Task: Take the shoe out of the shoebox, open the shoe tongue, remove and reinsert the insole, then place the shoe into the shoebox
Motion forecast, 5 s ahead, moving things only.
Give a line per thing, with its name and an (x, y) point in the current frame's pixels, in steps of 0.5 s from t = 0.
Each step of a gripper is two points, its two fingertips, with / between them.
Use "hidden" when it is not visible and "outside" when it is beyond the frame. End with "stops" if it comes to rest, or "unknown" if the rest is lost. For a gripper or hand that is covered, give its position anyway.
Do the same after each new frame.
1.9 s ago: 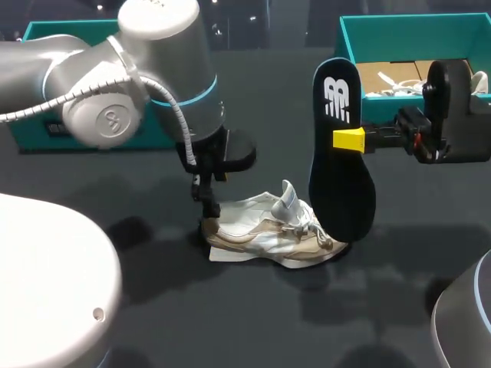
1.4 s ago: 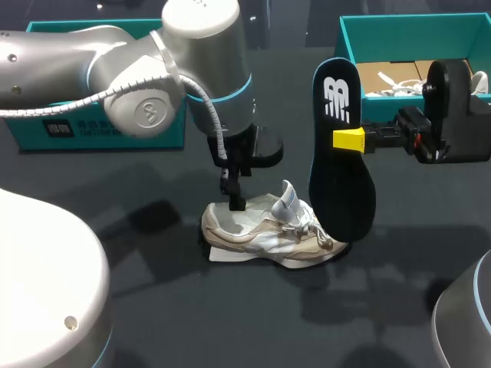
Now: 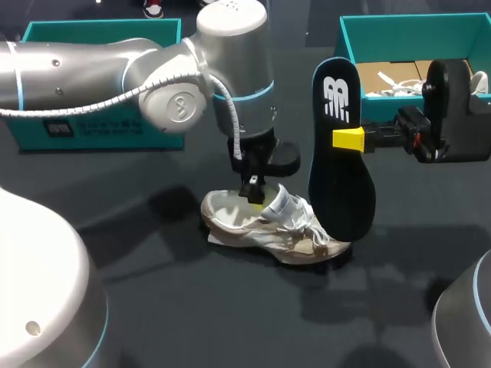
white and beige sneaker: (274, 228) (269, 225) (264, 224) (259, 226) (254, 228) (257, 235) (264, 238) stops
robot's left gripper: (260, 208)/(260, 209) (260, 198)/(259, 199) (256, 193)/(255, 194) (259, 195)/(257, 195) (261, 203)/(260, 203) (265, 211)/(264, 211) (274, 215)/(272, 215) (291, 206)/(275, 208) (302, 150)/(262, 169) (298, 129)/(264, 155) (295, 114)/(268, 145)

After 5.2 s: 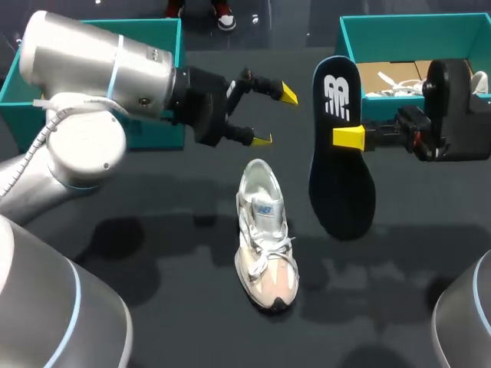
black and blue insole: (341, 152) (358, 127) (360, 113) (349, 110) (338, 110) (325, 110) (317, 111) (314, 109) (306, 108) (289, 108) (271, 105)
robot's left gripper: (294, 103)/(272, 137) (281, 86)/(270, 124) (274, 91)/(269, 129) (277, 89)/(275, 127) (292, 91)/(286, 128) (301, 89)/(297, 118) (309, 96)/(305, 113) (311, 101)/(310, 108) (308, 105)/(308, 107) (276, 107)/(275, 109) (259, 105)/(259, 108)
robot's right gripper: (333, 136)/(333, 135) (359, 98)/(359, 98) (351, 91)/(351, 91) (338, 83)/(337, 84) (322, 80)/(322, 82) (306, 83)/(306, 85) (299, 85)/(299, 87) (298, 86)/(298, 87) (300, 81)/(299, 90) (325, 70)/(317, 102) (328, 74)/(319, 105)

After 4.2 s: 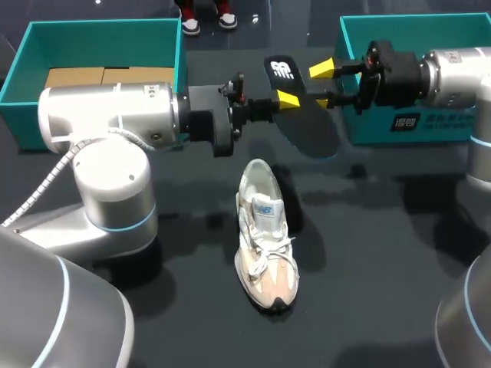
black and blue insole: (301, 109) (282, 107) (266, 104) (264, 99) (261, 90) (254, 76) (251, 73) (251, 82) (253, 103) (256, 125) (260, 135)
robot's left gripper: (297, 105)/(297, 107) (266, 108)/(265, 110) (259, 102)/(259, 105) (260, 101)/(260, 104) (257, 97)/(257, 99) (250, 84)/(250, 87) (251, 82)/(251, 84) (250, 82)/(250, 82) (256, 102)/(256, 101) (256, 119)/(256, 117) (260, 125)/(261, 123)
robot's right gripper: (309, 75)/(306, 94) (328, 72)/(320, 104) stops

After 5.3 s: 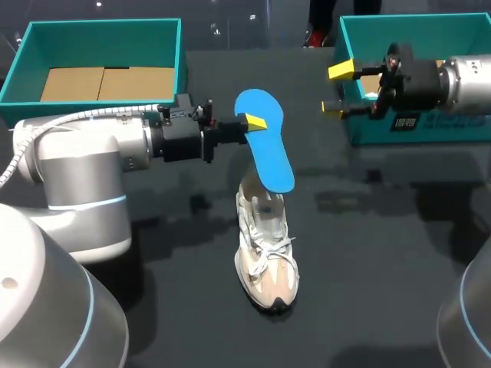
robot's right gripper: (328, 76)/(322, 105) (329, 57)/(337, 88) (313, 42)/(341, 72) (264, 59)/(311, 76) (238, 70)/(293, 78) (228, 77)/(285, 78) (220, 71)/(278, 73) (249, 72)/(303, 85) (277, 80)/(322, 104) (288, 91)/(320, 122) (291, 100)/(309, 136)

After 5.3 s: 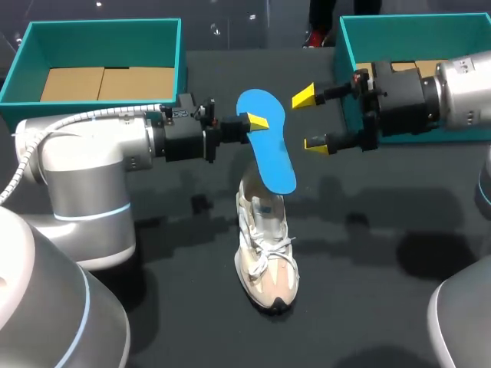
black and blue insole: (266, 138) (259, 124) (248, 89) (249, 71) (250, 68) (254, 73) (261, 83) (262, 94) (263, 102) (269, 107) (270, 106)
robot's left gripper: (266, 127)/(267, 125) (260, 113)/(260, 112) (250, 87)/(250, 87) (250, 78)/(250, 80) (249, 83)/(249, 85) (250, 81)/(250, 83) (261, 92)/(261, 95) (262, 97)/(262, 99) (256, 98)/(256, 100) (267, 102)/(266, 104) (269, 103)/(269, 105)
robot's right gripper: (292, 106)/(303, 142) (295, 110)/(299, 147) (296, 110)/(299, 147) (296, 110)/(299, 147) (296, 109)/(299, 147) (295, 110)/(298, 147) (296, 109)/(299, 146) (296, 109)/(299, 147) (296, 106)/(299, 143) (280, 108)/(284, 142) (271, 112)/(273, 131)

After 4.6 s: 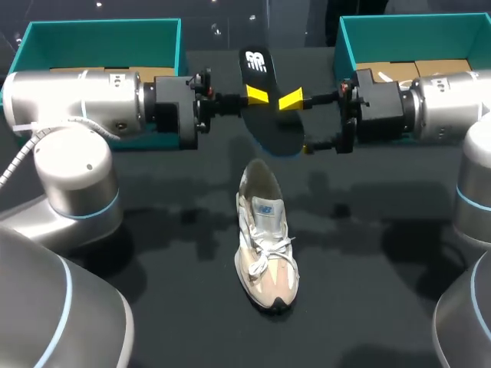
black and blue insole: (269, 106) (270, 106) (271, 106) (272, 106) (274, 106) (277, 104) (285, 107) (288, 104) (284, 108) (281, 112) (273, 115)
robot's left gripper: (267, 101)/(267, 103) (269, 103)/(269, 105) (270, 102)/(270, 104) (269, 102)/(269, 104) (250, 96)/(246, 120) (246, 101)/(237, 140) (226, 112)/(215, 158) (219, 110)/(210, 156) (218, 112)/(210, 155) (219, 141)/(217, 178) (224, 153)/(221, 188)
robot's right gripper: (278, 107)/(281, 141) (271, 113)/(273, 130) (268, 115)/(269, 126) (267, 119)/(267, 121) (268, 123)/(268, 125) (273, 118)/(273, 119) (282, 122)/(282, 123) (284, 118)/(284, 119) (285, 119)/(284, 119) (277, 131)/(277, 132) (272, 132)/(272, 132)

